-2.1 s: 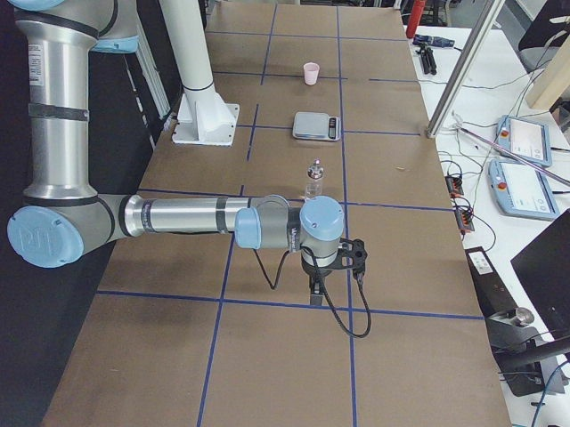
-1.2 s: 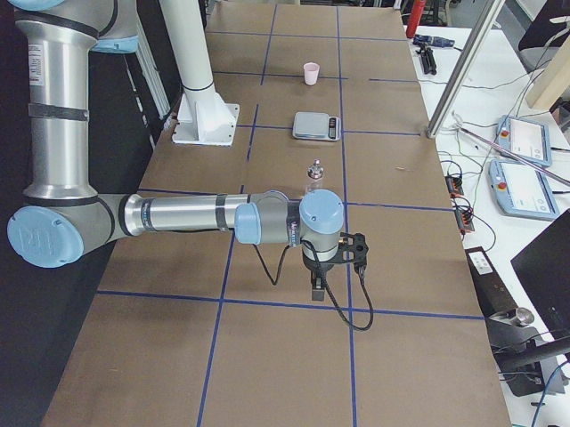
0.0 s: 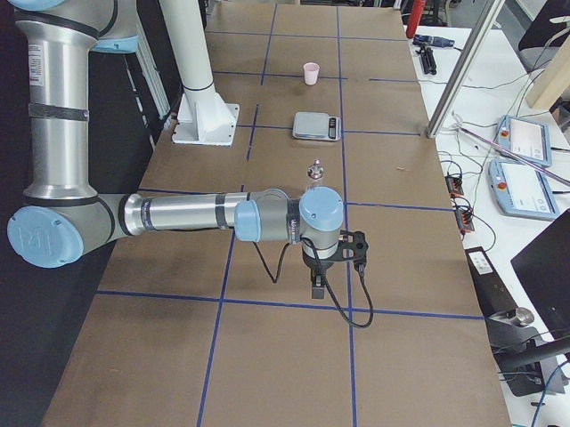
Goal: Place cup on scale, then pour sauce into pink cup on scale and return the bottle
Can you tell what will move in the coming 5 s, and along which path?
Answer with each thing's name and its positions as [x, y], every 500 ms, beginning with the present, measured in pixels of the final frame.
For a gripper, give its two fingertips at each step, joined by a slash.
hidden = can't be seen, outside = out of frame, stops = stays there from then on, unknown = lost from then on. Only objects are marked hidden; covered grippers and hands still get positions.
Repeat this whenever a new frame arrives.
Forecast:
pink cup: [311, 74] [311, 74] [311, 74] [311, 74] [311, 74] [311, 74] [311, 74] [311, 74] [312, 71] [313, 66] [314, 61]
robot's left gripper: outside [326, 9]/[323, 13] [320, 29]/[321, 36] [319, 43]/[320, 50] [318, 52]/[319, 60] [313, 58]/[315, 67] [311, 61]/[312, 70] [312, 65]/[313, 72] [313, 68]/[313, 70] [312, 64]/[312, 64] [314, 56]/[315, 56]

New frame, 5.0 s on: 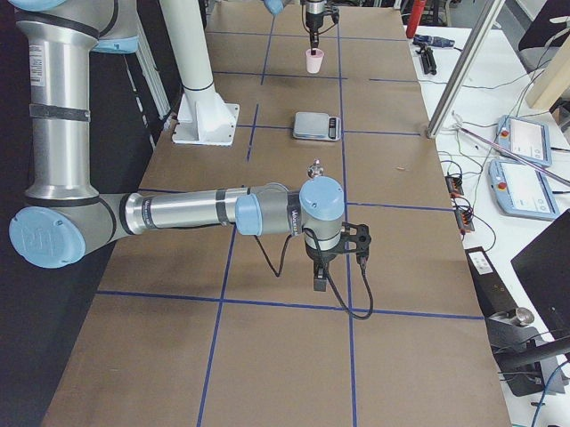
pink cup: [314, 61] [317, 73] [316, 86] [316, 99] [315, 108] [313, 109] stops
robot's left gripper: [315, 56]/[315, 56] [317, 64]/[317, 65] [314, 87]/[314, 87] [315, 100]/[315, 100] [313, 103]/[313, 103] [312, 104]/[312, 104] [313, 104]/[313, 105] [313, 106]/[314, 106] [313, 105]/[315, 108] [312, 97]/[318, 107] [312, 85]/[319, 94]
robot's right gripper: [323, 255]/[320, 286] [323, 252]/[321, 283] [321, 253]/[319, 284] [322, 253]/[320, 284] [323, 252]/[321, 283] [323, 252]/[321, 283] [323, 252]/[322, 283] [323, 252]/[322, 283] [324, 252]/[322, 282] [327, 249]/[325, 280] [336, 230]/[339, 259]

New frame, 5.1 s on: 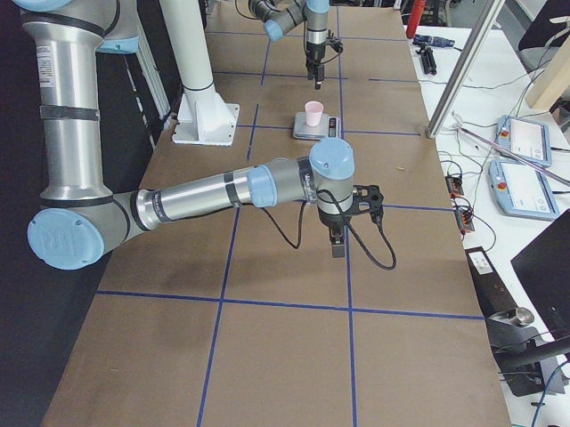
robot's left gripper: [312, 80]/[318, 89] [317, 55]/[320, 64] [325, 37]/[326, 46] [331, 23]/[330, 34] [334, 17]/[331, 28] stops
robot's right gripper: [334, 222]/[337, 251] [322, 186]/[321, 214] [305, 153]/[300, 177] [291, 148]/[285, 172] [284, 148]/[280, 169] [280, 155]/[278, 174] [281, 171]/[281, 191] [284, 179]/[285, 198] [289, 177]/[290, 195] [290, 178]/[291, 196] [295, 184]/[296, 202]

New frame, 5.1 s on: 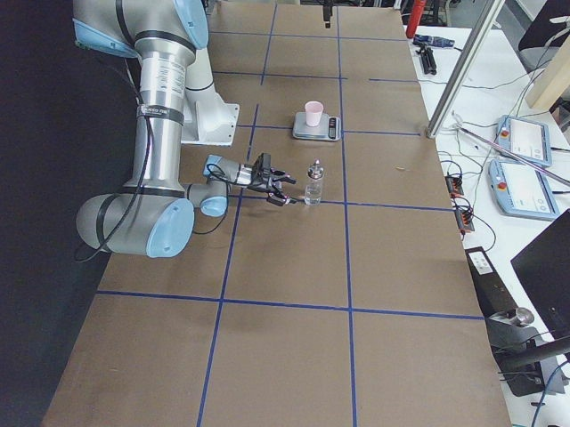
clear glass sauce bottle: [313, 184] [313, 184] [313, 184] [313, 184] [314, 184] [314, 185] [314, 185] [316, 181] [320, 169] [324, 157] [329, 147]
robot's right gripper: [296, 183]/[296, 201] [298, 181]/[298, 199] [304, 178]/[304, 195] [310, 178]/[310, 195] [314, 179]/[314, 196] [316, 180]/[316, 197] [317, 181]/[317, 197] [319, 177]/[320, 190] [321, 163]/[325, 175] [326, 154]/[331, 165] [331, 148]/[337, 155]

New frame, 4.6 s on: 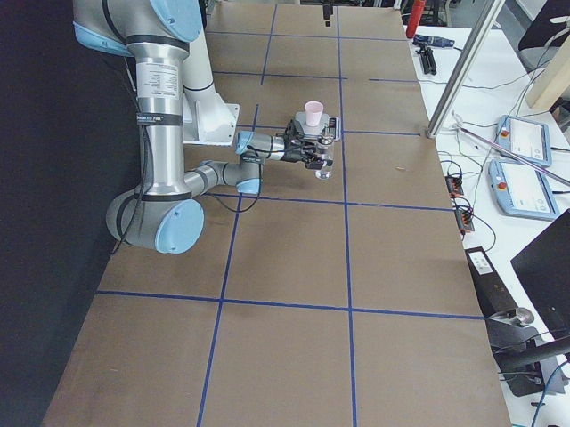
clear glass sauce bottle: [325, 155] [330, 145] [334, 136] [338, 128] [340, 127] [336, 128] [332, 128] [330, 126] [329, 124] [327, 122] [326, 119]
robot's left gripper: [333, 17]/[330, 28] [336, 13]/[334, 23] [345, 2]/[341, 13] outside/[346, 8] outside stops
robot's right gripper: [327, 153]/[331, 164] [332, 146]/[338, 152] [338, 135]/[344, 139] [341, 133]/[346, 133] [343, 133]/[348, 130] [340, 134]/[344, 128] [335, 133]/[338, 125] [335, 130]/[337, 120] [332, 128]/[334, 117] [331, 125]/[332, 112] [331, 122]/[331, 108]

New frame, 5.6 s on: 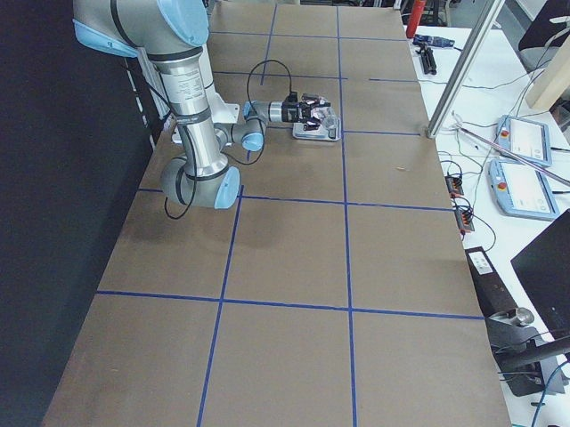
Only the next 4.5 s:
clear glass sauce bottle: [325, 116] [325, 116] [325, 116] [325, 116] [325, 115] [326, 113] [327, 112] [327, 108] [327, 104] [327, 101]
robot's right gripper: [330, 121]/[331, 106] [331, 122]/[331, 107] [331, 121]/[331, 106] [331, 121]/[331, 106] [331, 120]/[331, 105] [331, 119]/[331, 104] [331, 117]/[332, 103] [331, 116]/[332, 103] [332, 111]/[333, 100] [331, 110]/[333, 102]

